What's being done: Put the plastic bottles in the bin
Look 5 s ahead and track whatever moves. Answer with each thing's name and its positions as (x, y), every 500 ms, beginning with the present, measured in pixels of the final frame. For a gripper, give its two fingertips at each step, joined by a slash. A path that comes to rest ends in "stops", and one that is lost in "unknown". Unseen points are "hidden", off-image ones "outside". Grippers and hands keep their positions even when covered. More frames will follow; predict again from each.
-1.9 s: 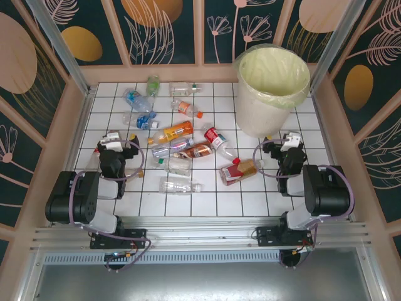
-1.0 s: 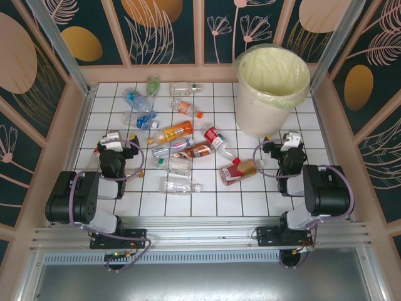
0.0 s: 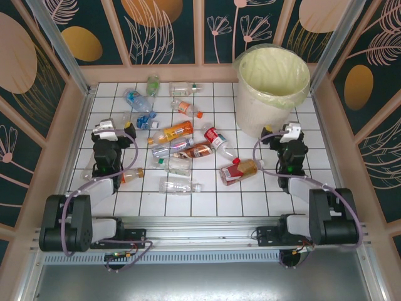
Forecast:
robot's left gripper: (104, 127)/(127, 123) (116, 125)/(135, 121) (128, 116)/(144, 114) (135, 121)/(149, 119) (137, 122)/(151, 119) (136, 120)/(149, 115) (138, 121)/(151, 117) (135, 120)/(148, 116) (132, 122)/(146, 117) (129, 116)/(144, 110) (132, 117)/(146, 111)
robot's right gripper: (269, 126)/(291, 128) (247, 123)/(269, 124) (225, 134)/(245, 132) (223, 139)/(242, 137) (220, 141)/(237, 139) (214, 144)/(232, 140) (216, 148)/(233, 144) (217, 153)/(234, 149) stops

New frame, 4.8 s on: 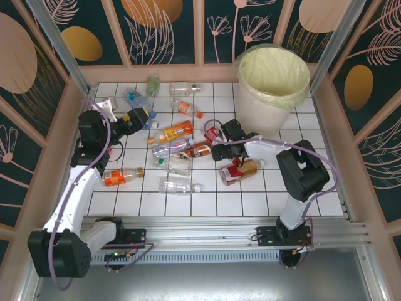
clear bottle with red label and red cap: (220, 143) (220, 143) (220, 143) (218, 137) (216, 132) (215, 130) (226, 111) (244, 82) (263, 59) (276, 51) (271, 68)
robot's left gripper: (130, 116)/(145, 110) (133, 118)/(147, 113) (135, 121)/(149, 116) (137, 123)/(150, 118) (139, 123)/(151, 118) (143, 124)/(156, 119) (153, 121)/(164, 118) (171, 111)/(180, 115) (189, 108)/(199, 115) (198, 113)/(208, 120) (199, 113)/(209, 120)
robot's right gripper: (217, 154)/(233, 150) (217, 155)/(232, 152) (218, 156)/(232, 153) (216, 145)/(228, 142) (214, 146)/(227, 142) (215, 144)/(225, 140) (213, 124)/(224, 120) (215, 92)/(228, 88) (265, 67)/(280, 68) (268, 62)/(281, 64) (264, 81)/(277, 83)

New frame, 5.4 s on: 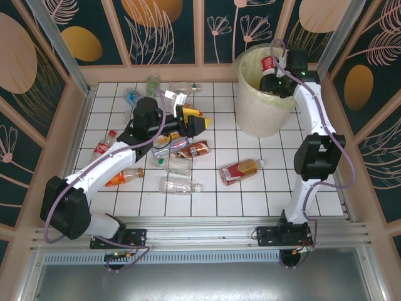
red and gold bottle with white cap: (241, 171) (241, 171) (241, 171) (241, 171) (241, 171) (241, 171) (241, 171) (240, 171) (234, 164) (227, 156) (223, 151)
robot's left gripper: (199, 113)/(210, 120) (199, 113)/(210, 120) (199, 113)/(210, 120) (199, 112)/(210, 119) (195, 111)/(209, 120) (197, 124)/(208, 135) (196, 131)/(204, 145) (196, 132)/(205, 145) (194, 131)/(203, 144) stops
robot's right gripper: (263, 86)/(276, 88) (263, 87)/(276, 89) (262, 86)/(278, 89) (265, 72)/(282, 75) (251, 68)/(270, 69) (240, 123)/(258, 126) (242, 167)/(261, 176) (233, 169)/(251, 179) (223, 160)/(241, 168) (218, 152)/(235, 157) (218, 148)/(231, 150)

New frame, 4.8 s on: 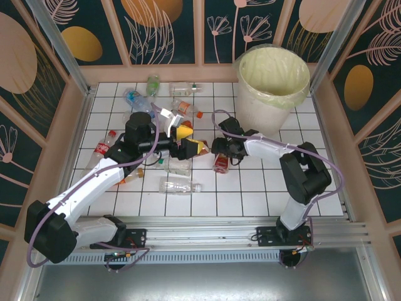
red and gold bottle with white cap: (224, 153) (222, 149) (228, 120) (239, 74) (270, 44) (279, 54) (278, 67) (275, 78) (273, 81) (270, 84) hidden
robot's left gripper: (193, 132)/(203, 144) (192, 131)/(203, 143) (187, 121)/(198, 134) (189, 99)/(200, 113) (196, 82)/(207, 94) (213, 83)/(225, 93) (224, 95)/(236, 105) (231, 107)/(243, 118) (234, 120)/(246, 131) stops
robot's right gripper: (217, 149)/(233, 153) (217, 147)/(230, 148) (211, 121)/(224, 119) (225, 74)/(240, 74) (267, 36)/(284, 38) (274, 50)/(289, 52) (271, 66)/(285, 69) (267, 79)/(280, 82) (263, 83)/(276, 86) (261, 87)/(275, 91) (259, 83)/(275, 89)

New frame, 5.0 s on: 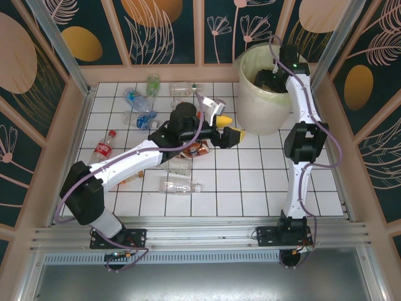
brown coffee bottle: (192, 150) (192, 150) (192, 150) (191, 151) (190, 151) (189, 152) (188, 153) (190, 151) (203, 134) (217, 128) (225, 124)
robot's left gripper: (232, 121)/(244, 133) (226, 120)/(240, 133) (208, 124)/(225, 139) (201, 138)/(215, 152) (195, 140)/(208, 153) (196, 144)/(207, 156) (195, 146)/(206, 159) (196, 148)/(204, 157) (210, 114)/(221, 121) (222, 111)/(233, 110) (226, 112)/(233, 107)
robot's right gripper: (259, 83)/(275, 88) (261, 72)/(279, 78) (263, 60)/(282, 65) (242, 86)/(261, 85) (247, 109)/(265, 108) (250, 113)/(268, 113) (250, 115)/(268, 115) (251, 117)/(269, 117) (247, 129)/(263, 130) (237, 144)/(249, 143) (225, 145)/(235, 145)

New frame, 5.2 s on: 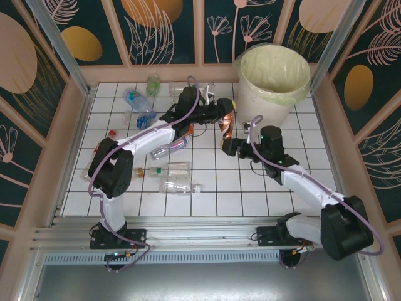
brown coffee bottle: (226, 124) (228, 121) (239, 108) (261, 81) (277, 48) (281, 51) (276, 63) (271, 75) hidden hidden hidden
robot's left gripper: (227, 112)/(234, 107) (228, 112)/(236, 106) (234, 83)/(245, 75) (220, 81)/(234, 81) (209, 107)/(224, 117) (202, 116)/(217, 126) (202, 120)/(216, 130) (203, 122)/(217, 132) (200, 123)/(216, 133) (182, 123)/(202, 130) (159, 139)/(179, 142)
robot's right gripper: (221, 143)/(230, 144) (220, 140)/(225, 140) (226, 126)/(231, 126) (251, 102)/(257, 102) (266, 66)/(273, 68) (271, 69)/(278, 70) (270, 76)/(277, 78) (265, 82)/(276, 84) (263, 78)/(277, 82) (252, 63)/(267, 64) (224, 102)/(237, 101)

